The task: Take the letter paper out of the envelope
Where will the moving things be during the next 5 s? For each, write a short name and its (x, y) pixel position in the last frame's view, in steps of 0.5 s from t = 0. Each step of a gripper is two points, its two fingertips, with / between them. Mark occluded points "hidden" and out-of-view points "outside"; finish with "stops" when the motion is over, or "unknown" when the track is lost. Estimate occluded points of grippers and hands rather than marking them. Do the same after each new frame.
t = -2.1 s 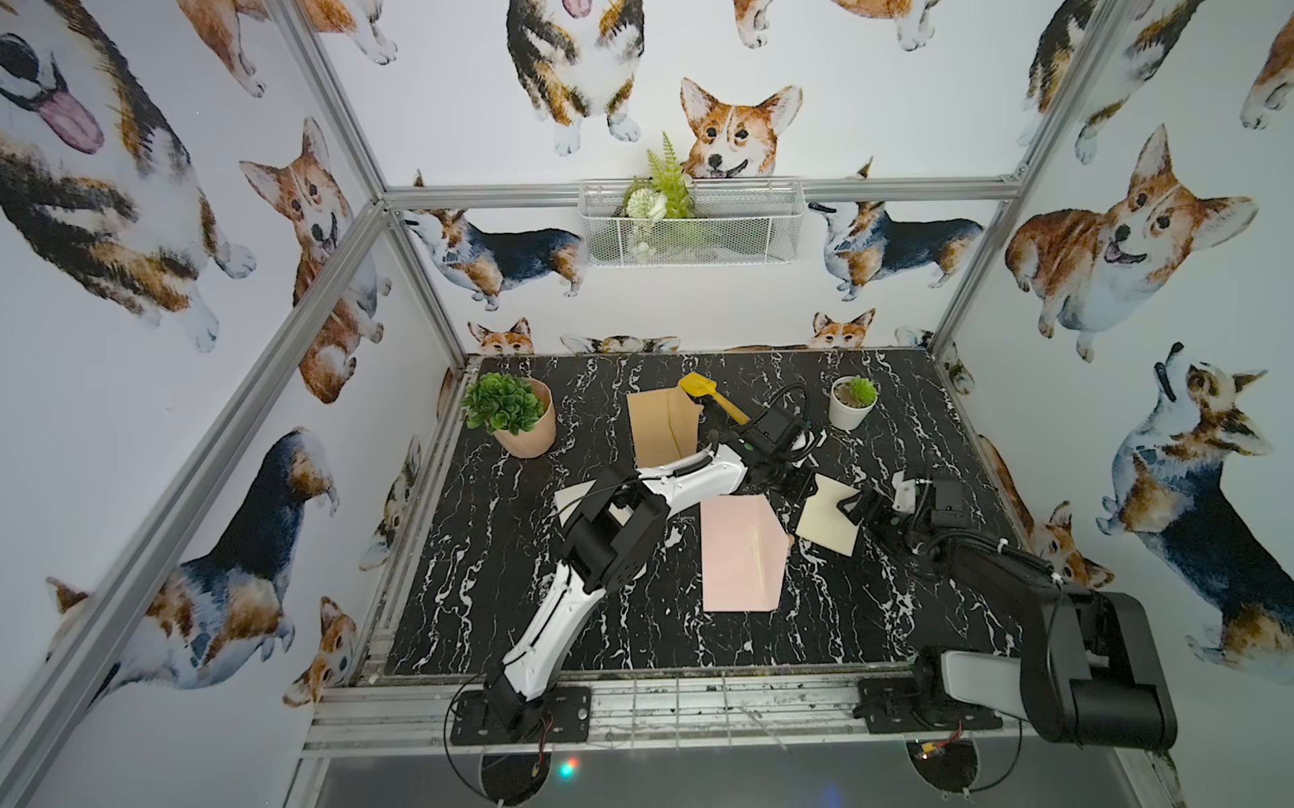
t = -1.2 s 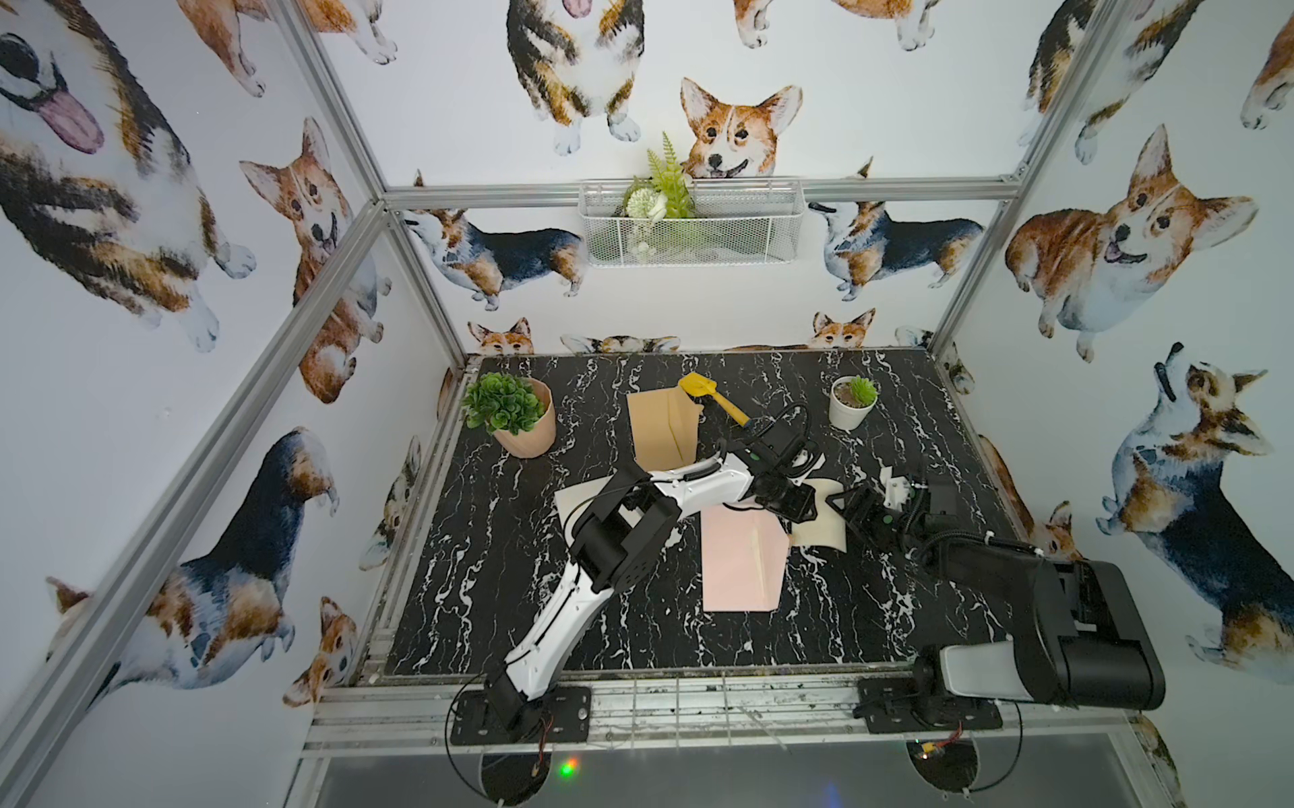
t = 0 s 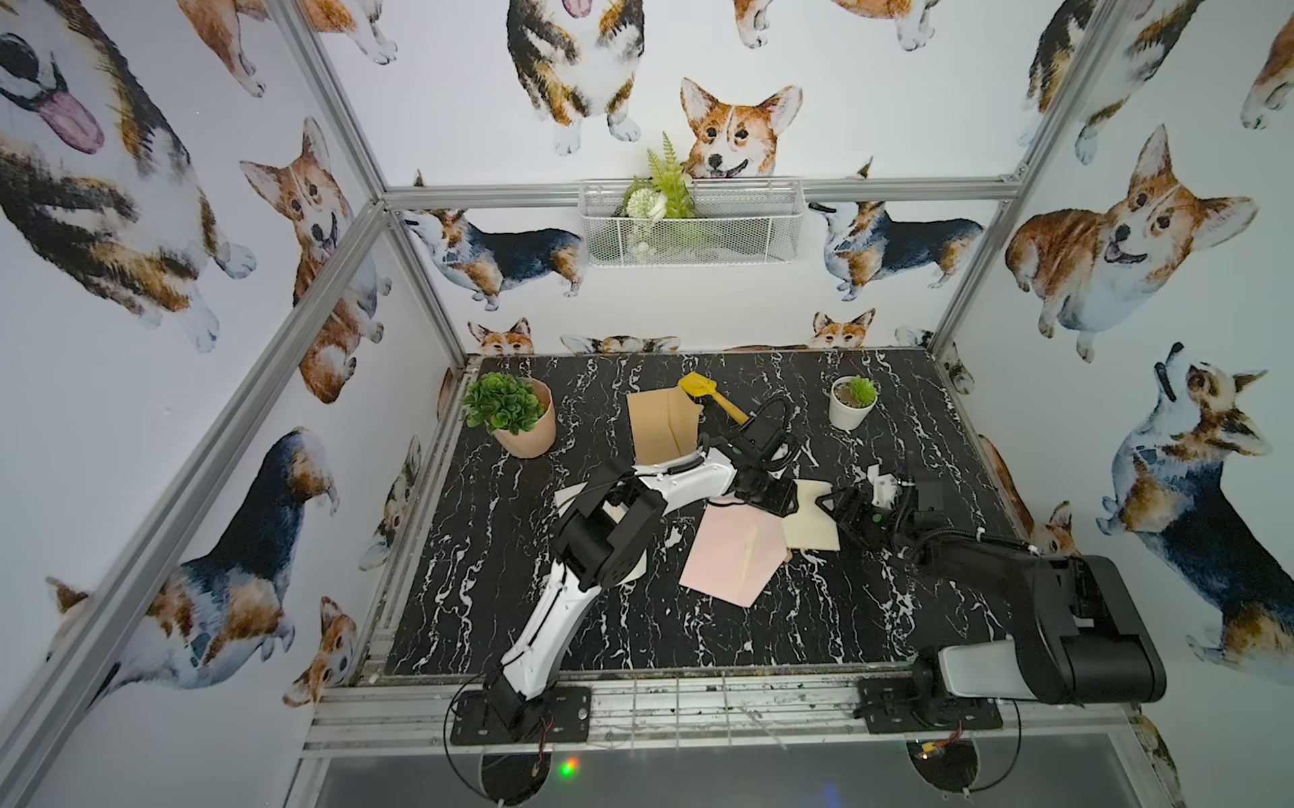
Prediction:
peach letter paper: (809, 513) (809, 511) (810, 508) (813, 497) (816, 511) (822, 523) (827, 532) (831, 541) (833, 538) (823, 539) (821, 541)
robot's left gripper: (780, 503)/(798, 509) (790, 497)/(808, 503) (806, 492)/(816, 495) (817, 481)/(817, 481) (825, 507)/(825, 508) (824, 536)/(824, 536) (827, 545)/(827, 545) (826, 564)/(826, 564) (827, 562)/(827, 562) (821, 574)/(821, 575) (818, 588)/(818, 589)
robot's right gripper: (817, 502)/(837, 522) (815, 501)/(834, 520) (816, 504)/(835, 522) (845, 491)/(868, 509) (858, 485)/(879, 502) (858, 493)/(876, 511) (851, 509)/(867, 530) (834, 522)/(852, 540) (840, 532)/(843, 535) (839, 525)/(839, 525) (837, 519)/(838, 520)

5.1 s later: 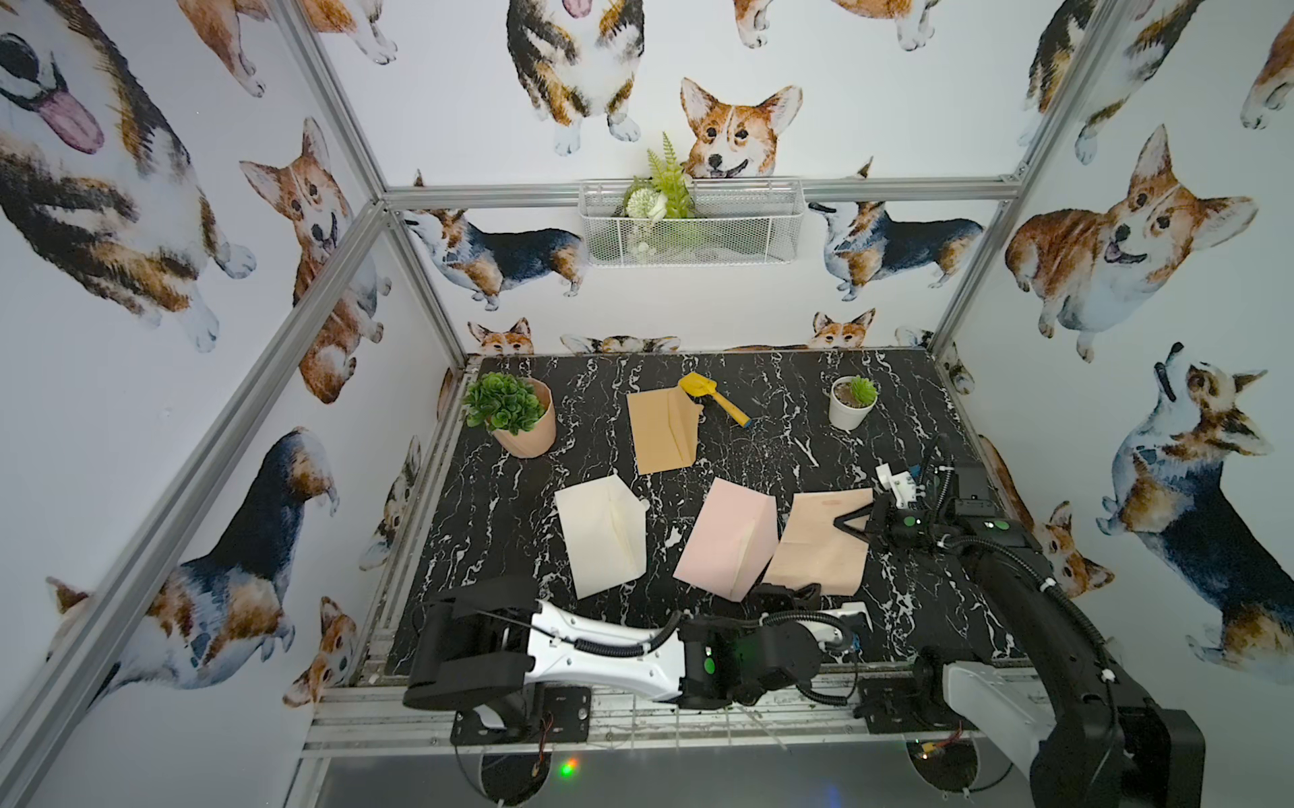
peach letter paper: (821, 541) (834, 528) (828, 502) (816, 474) (799, 449) (789, 455) (792, 457) (787, 457) (785, 444) stops
robot's left gripper: (818, 590)/(819, 590) (804, 600)/(809, 616) (748, 522)/(764, 541) (686, 497)/(707, 512) (690, 512)/(709, 528) stops
robot's right gripper: (838, 520)/(838, 520) (850, 501)/(851, 501) (852, 479)/(853, 480) (844, 454)/(844, 454) (822, 442)/(824, 443) (806, 443)/(828, 451) (821, 457)/(840, 461) (780, 456)/(790, 458) (774, 446)/(786, 450) (781, 444)/(793, 448) (757, 452)/(771, 454)

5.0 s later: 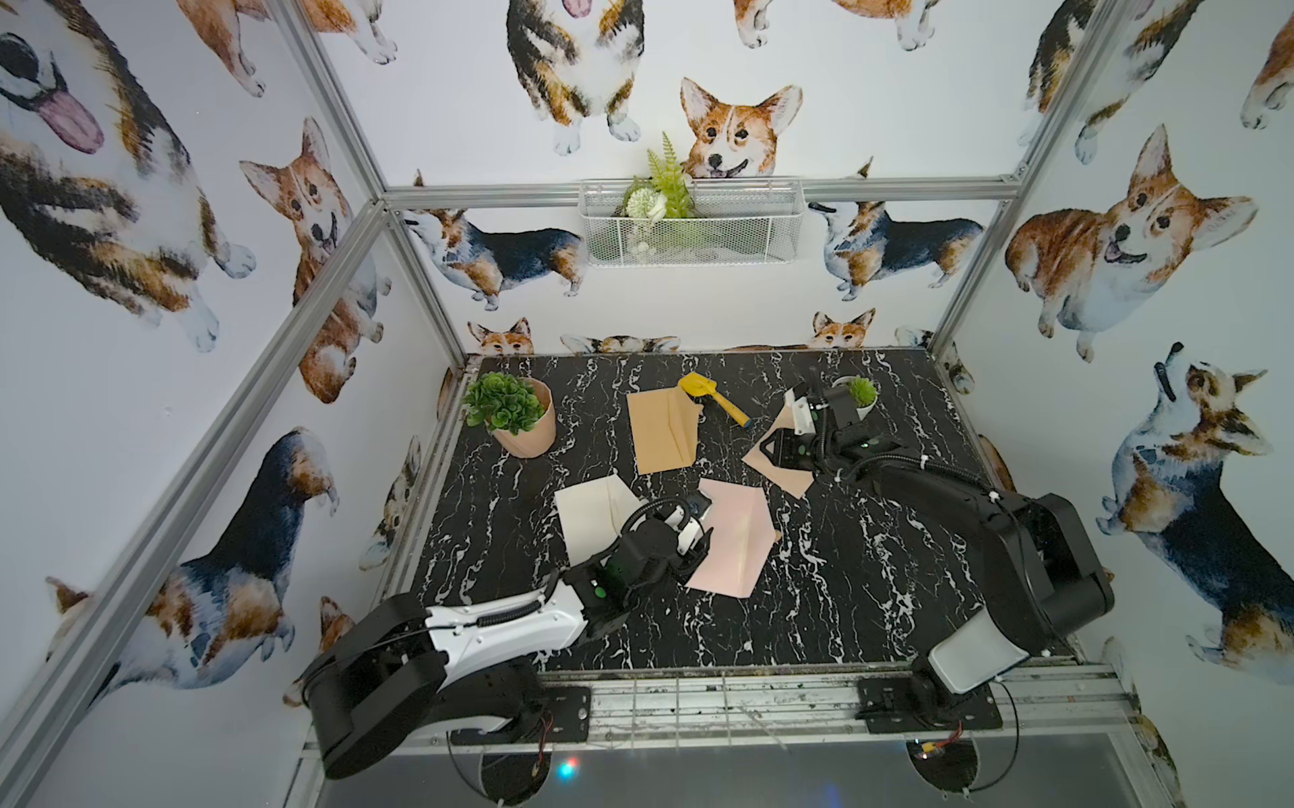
pink envelope: (730, 537) (730, 537) (730, 537) (729, 529) (733, 514) (751, 494) (738, 502) (730, 506) (732, 505) (738, 501) (744, 501)
robot's right gripper: (761, 447)/(774, 449) (782, 546)/(799, 548) (765, 565)/(785, 568) (739, 554)/(756, 556) (757, 527)/(758, 527) (776, 516)/(776, 516) (763, 526)/(763, 526) (762, 530)/(762, 529) (758, 530)/(758, 530) (766, 525)/(767, 525) (775, 529)/(787, 523)

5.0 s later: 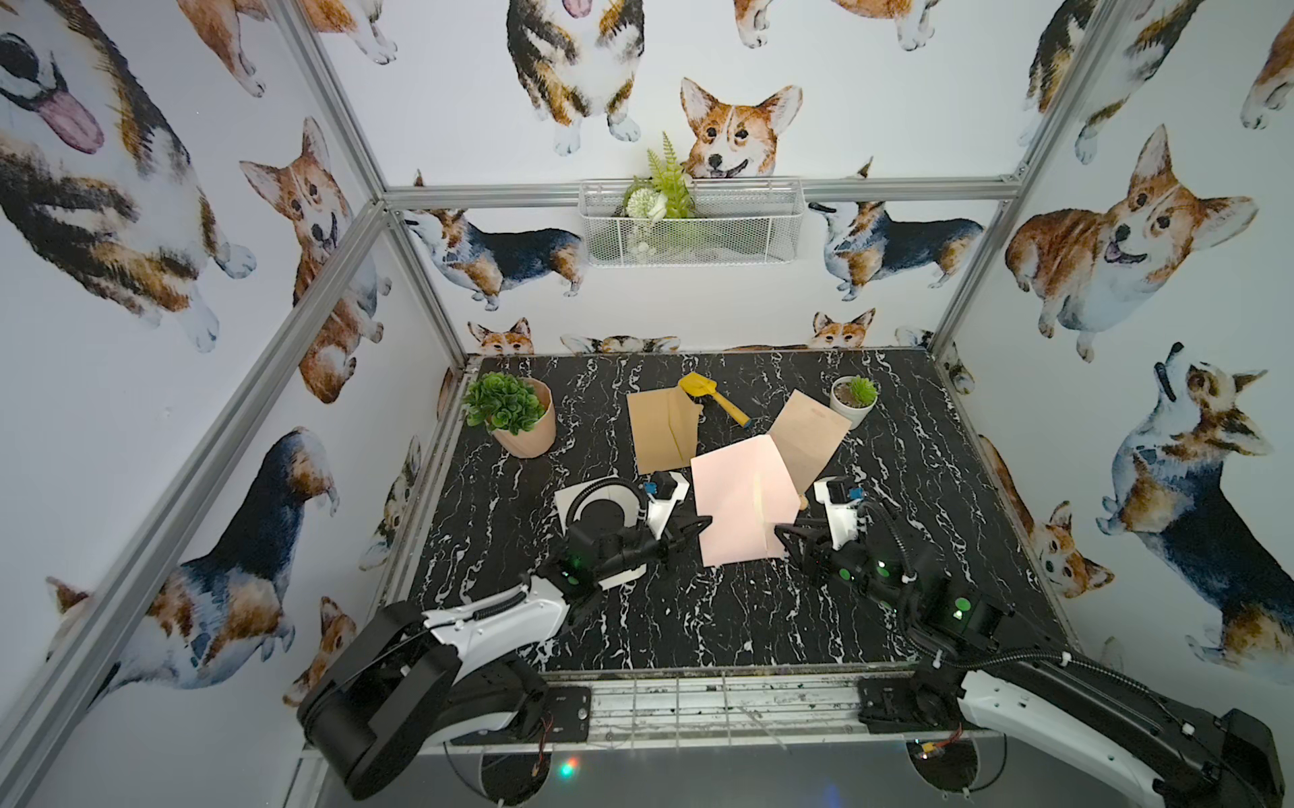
robot's right gripper: (775, 530)/(787, 523) (781, 528)/(787, 525) (767, 522)/(774, 519) (755, 510)/(763, 507) (757, 506)/(762, 504) (754, 508)/(764, 504) (757, 501)/(765, 498) (749, 500)/(756, 497) stops

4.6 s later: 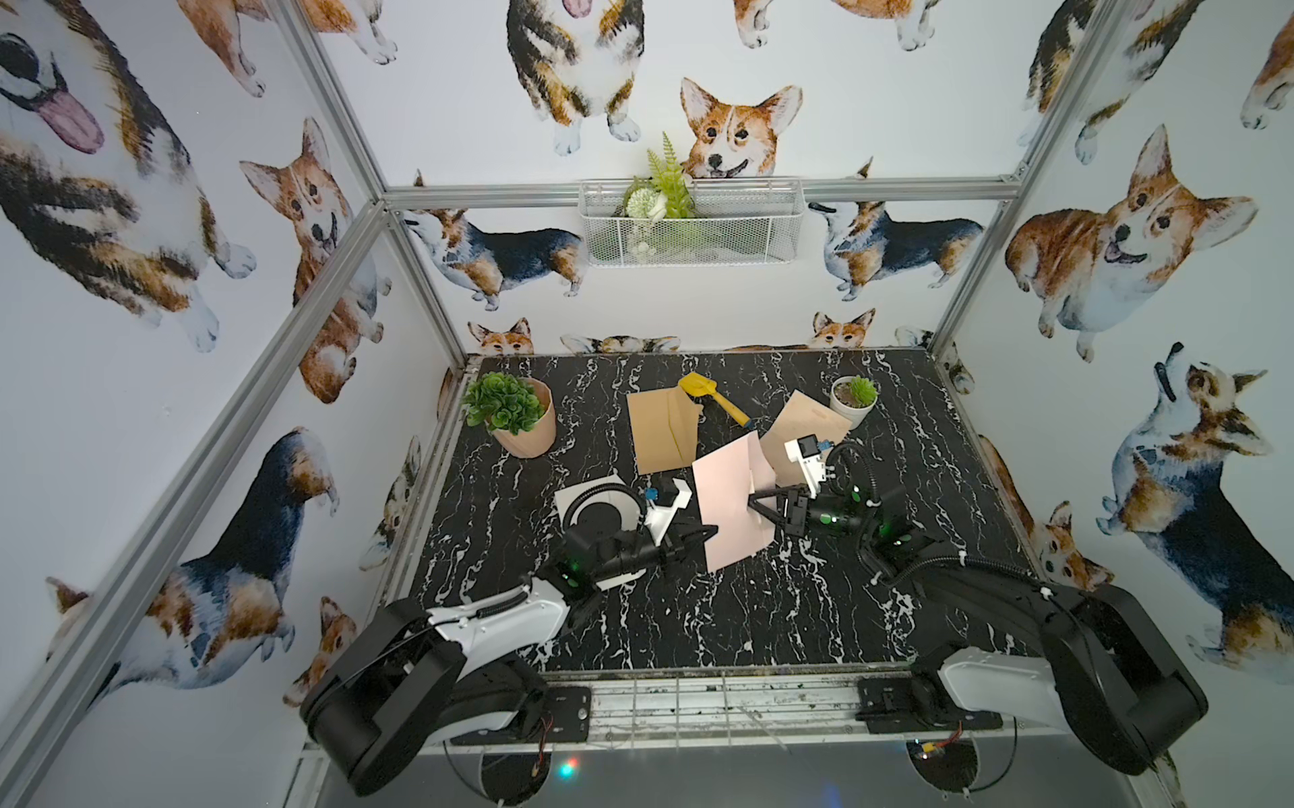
pink envelope: (734, 501) (742, 505) (736, 501) (699, 482) (667, 469) (675, 472) (700, 482) (725, 497) (730, 503) (726, 502) (720, 497)
cream letter paper: hidden (734, 505) (752, 505) (767, 512) (760, 546) (743, 579) stops
robot's left gripper: (716, 528)/(717, 528) (709, 525)/(710, 525) (703, 520)/(704, 522) (672, 505)/(672, 505) (649, 502)/(650, 503) (655, 505)/(655, 505) (674, 511)/(675, 512) (698, 518)/(699, 520) (701, 520)/(701, 521) (689, 514)/(689, 514) (687, 514)/(687, 514)
robot's right gripper: (746, 500)/(747, 500) (756, 506)/(757, 506) (776, 500)/(776, 500) (804, 493)/(804, 493) (765, 548)/(765, 548) (752, 556)/(766, 555) (753, 531)/(769, 527) (751, 508)/(767, 501) (752, 514)/(769, 506) (761, 528)/(777, 521) (756, 523)/(771, 518)

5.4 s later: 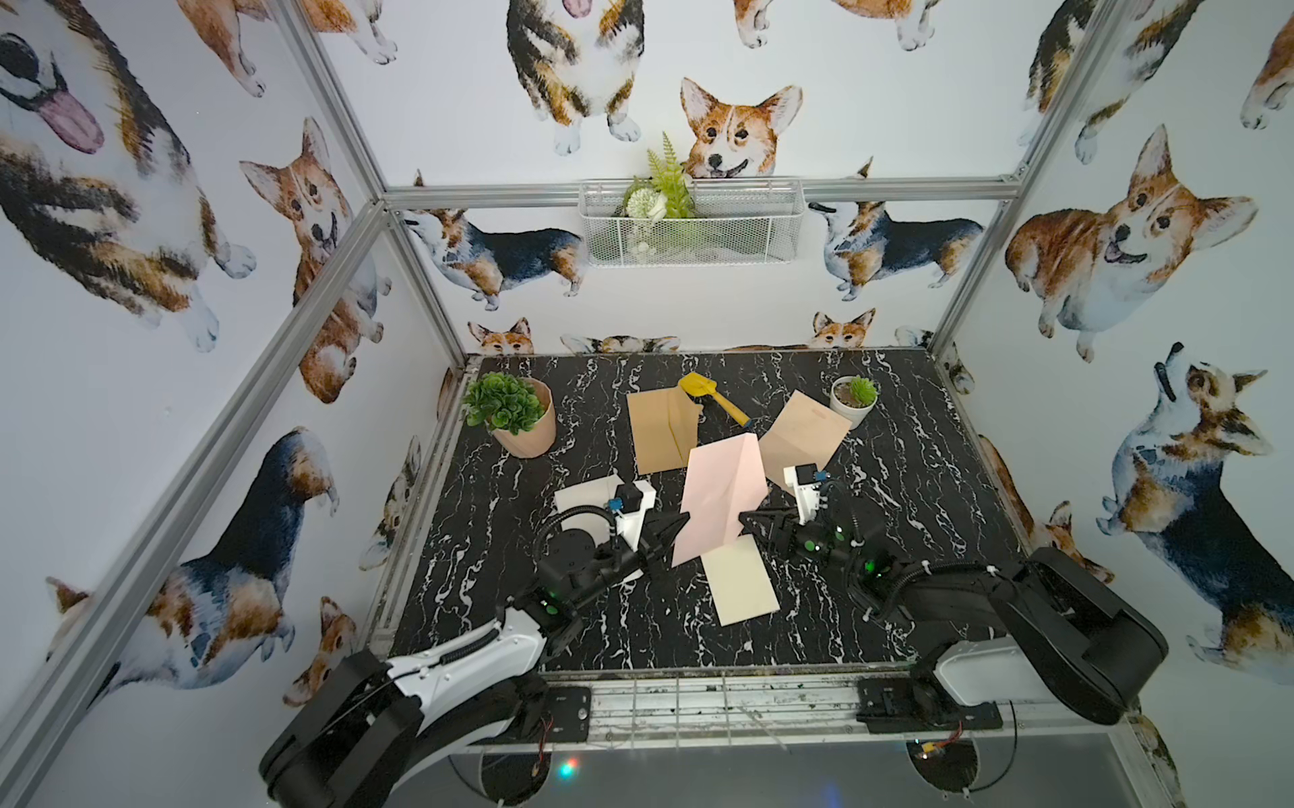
pink envelope: (720, 497) (720, 497) (742, 471) (876, 441) (888, 476) (888, 483) stops
robot's left gripper: (687, 514)/(688, 514) (687, 513)/(687, 513) (672, 501)/(687, 515) (667, 501)/(685, 515) (665, 501)/(684, 515) (664, 500)/(684, 514) (662, 496)/(685, 511) (682, 532)/(695, 538) (697, 598)/(700, 599) (714, 591)/(717, 592) (715, 590)/(718, 592)
robot's right gripper: (740, 517)/(752, 513) (730, 509)/(733, 508) (759, 499)/(760, 499) (908, 471)/(908, 471) (897, 495)/(897, 495) (902, 493)/(912, 508) (874, 497)/(890, 513) (778, 550)/(797, 556) (764, 563)/(782, 567) (755, 562)/(771, 566) (750, 561)/(764, 565)

